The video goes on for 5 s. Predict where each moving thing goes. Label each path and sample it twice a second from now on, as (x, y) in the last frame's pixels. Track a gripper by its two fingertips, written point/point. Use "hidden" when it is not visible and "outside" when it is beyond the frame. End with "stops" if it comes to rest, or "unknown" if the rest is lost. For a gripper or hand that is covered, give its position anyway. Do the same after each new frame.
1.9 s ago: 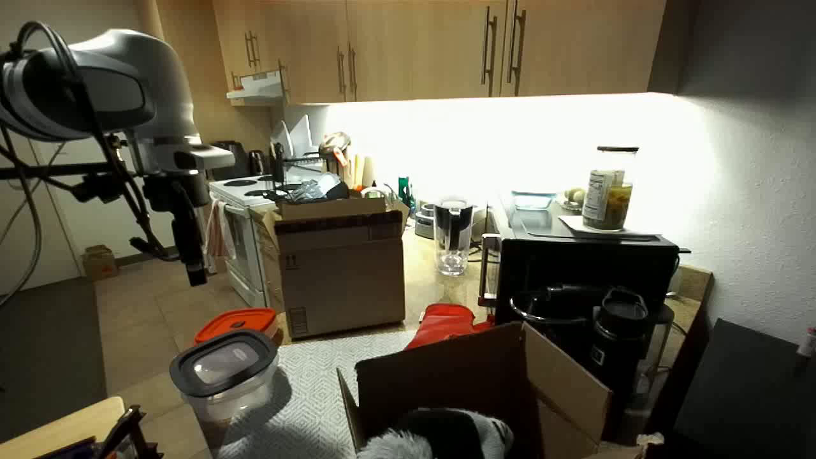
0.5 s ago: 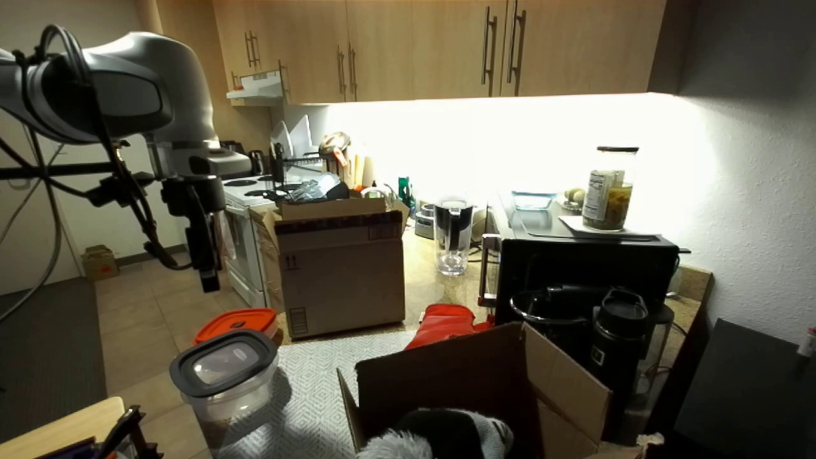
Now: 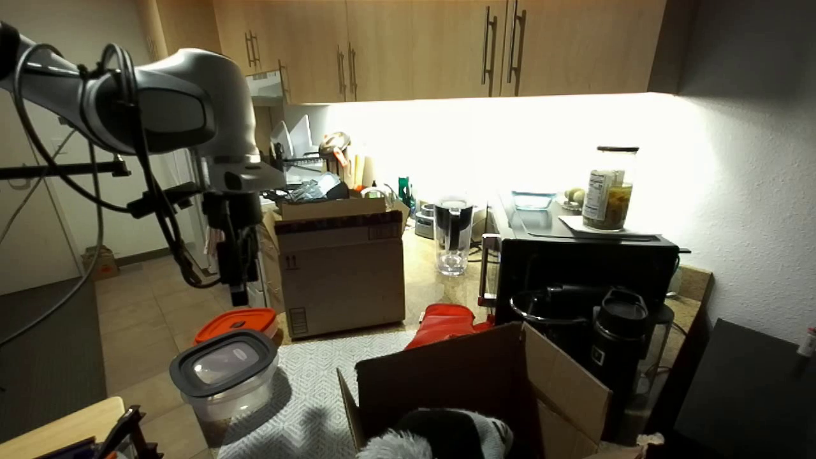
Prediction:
gripper: (242, 305)/(252, 283) (284, 319)/(297, 298) (320, 339)/(336, 317) (347, 339)/(363, 317) (364, 315)/(377, 298) (371, 324)/(384, 312) (377, 346)/(389, 336) (378, 347)/(389, 337) (378, 347)/(389, 337) (375, 365)/(386, 356) (388, 386)/(397, 371)

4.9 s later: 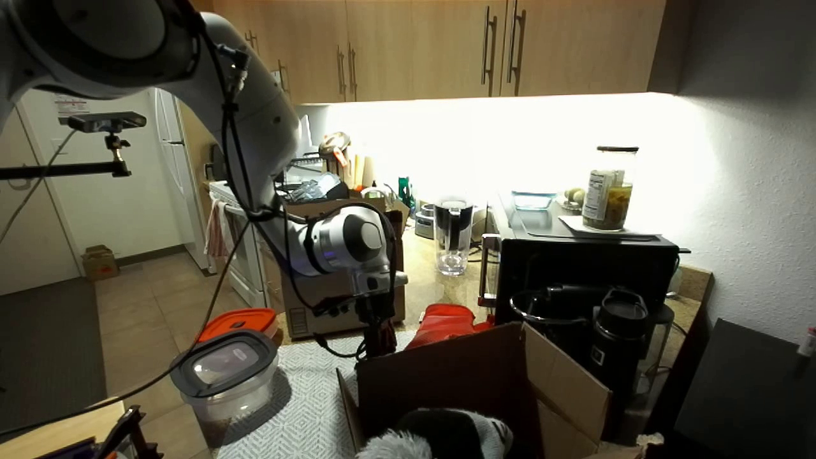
gripper: (384, 385)/(393, 372) (391, 372)/(396, 352) (404, 351)/(406, 328) (415, 351)/(411, 329) (433, 365)/(428, 343) (448, 360)/(443, 339) (449, 358)/(444, 338) (449, 363)/(444, 344) (449, 371)/(444, 351) (438, 369)/(436, 353) (434, 365)/(433, 359)

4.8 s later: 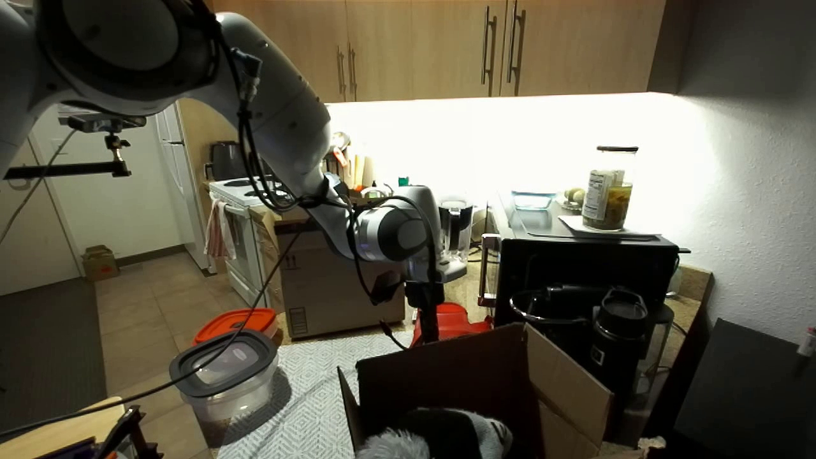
red oven mitt: (444, 337) (449, 332) (454, 327) (459, 322) (462, 311) (462, 302) (457, 302) (468, 298) (468, 296) (478, 315) (490, 338)
gripper: (434, 367)/(433, 356) (433, 362)/(432, 359) (438, 332)/(438, 330) (453, 303)/(453, 301) (465, 284)/(465, 282) (472, 287)/(473, 284) (485, 280)/(484, 277) (488, 262)/(487, 260) (481, 244)/(480, 242) (488, 228)/(486, 226) (493, 212)/(492, 211)

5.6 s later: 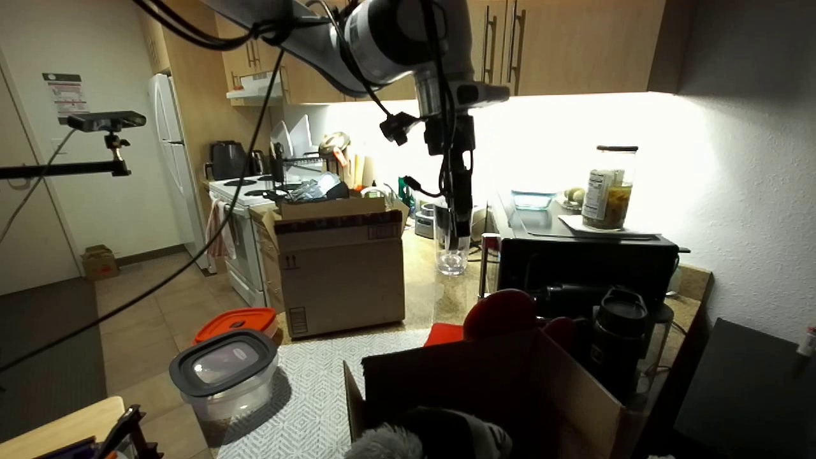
gripper: (464, 236)/(460, 231) (450, 274)/(446, 266) (451, 282)/(446, 273) (455, 287)/(449, 275) (455, 288)/(449, 275) (455, 288)/(449, 275) (455, 287)/(450, 275) (468, 267)/(457, 255) (485, 266)/(465, 253) (499, 275)/(478, 262) (510, 294)/(487, 280)

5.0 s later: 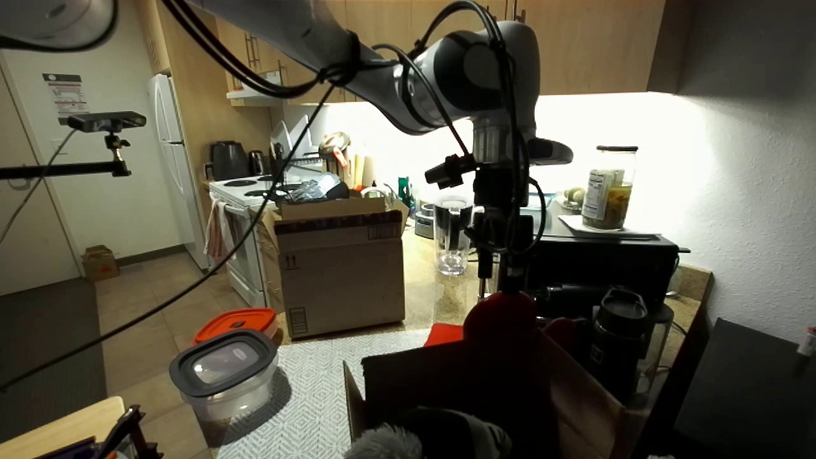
gripper: (510, 294)/(487, 280) (517, 299)/(492, 286) (519, 298)/(492, 287) (531, 306)/(502, 296) (529, 310)/(499, 300) (518, 317)/(489, 306) (513, 326)/(485, 314) (511, 339)/(483, 325) (513, 336)/(486, 322) (506, 335)/(490, 327) (499, 330)/(495, 328)

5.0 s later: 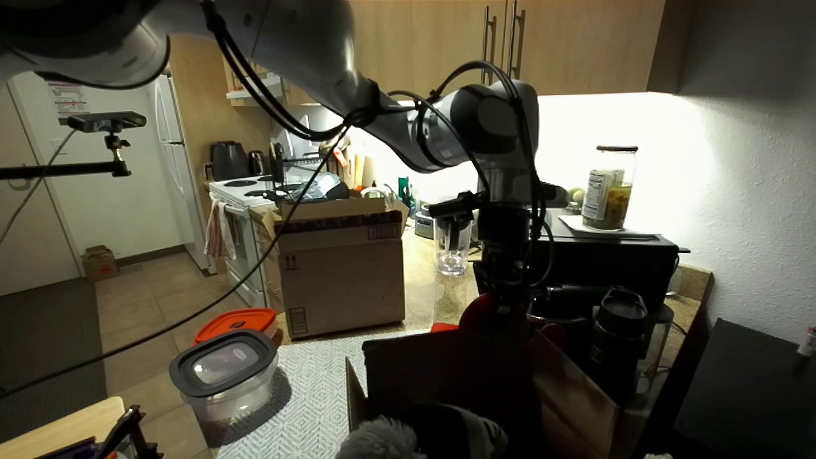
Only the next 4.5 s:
red oven mitt: (501, 352) (502, 347) (499, 338) (491, 335) (486, 337) (486, 337) (487, 337) (487, 337) (485, 334) (481, 316)
black and grey pom-pom hat: (425, 436) (438, 439) (455, 439) (455, 430) stops
gripper: (499, 330)/(495, 328) (499, 328)/(495, 326) (500, 312)/(495, 310) (489, 313)/(484, 311) (479, 312)/(474, 310) (486, 313)/(465, 304) (495, 301)/(459, 289) (486, 304)/(464, 296) (476, 303)/(472, 301) (473, 285)/(470, 284)

